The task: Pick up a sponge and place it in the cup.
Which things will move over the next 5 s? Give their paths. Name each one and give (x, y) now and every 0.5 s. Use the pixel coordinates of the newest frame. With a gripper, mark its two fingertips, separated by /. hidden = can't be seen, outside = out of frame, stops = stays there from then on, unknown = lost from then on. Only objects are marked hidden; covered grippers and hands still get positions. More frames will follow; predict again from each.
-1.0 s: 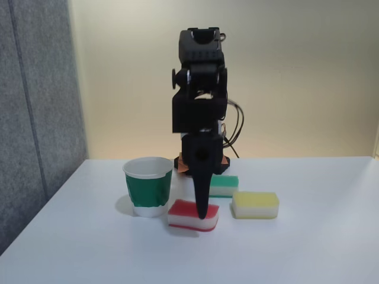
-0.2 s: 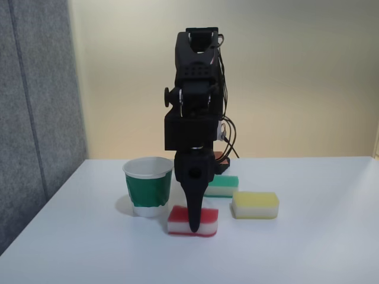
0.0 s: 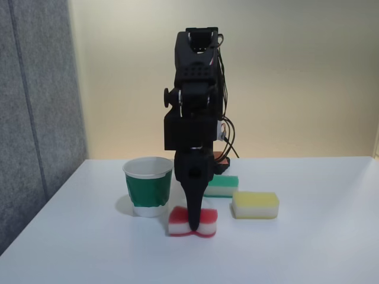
red and white sponge: (192, 222) (196, 182) (176, 149) (155, 149) (151, 148) (150, 153) (149, 160) (148, 167) stops
black robot gripper: (194, 230)/(195, 221) (197, 189)/(197, 182) (177, 155)/(178, 150) (156, 156)/(158, 150) (152, 155)/(154, 150) (167, 140)/(169, 135) (186, 122)/(186, 118) (205, 103)/(204, 100) (209, 138)/(207, 134) (209, 168)/(208, 163) (208, 184)/(207, 180)

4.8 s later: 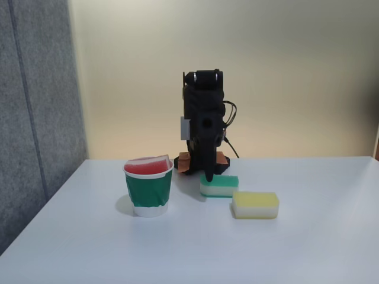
black robot gripper: (209, 181)/(208, 177) (206, 189)/(206, 185) stops

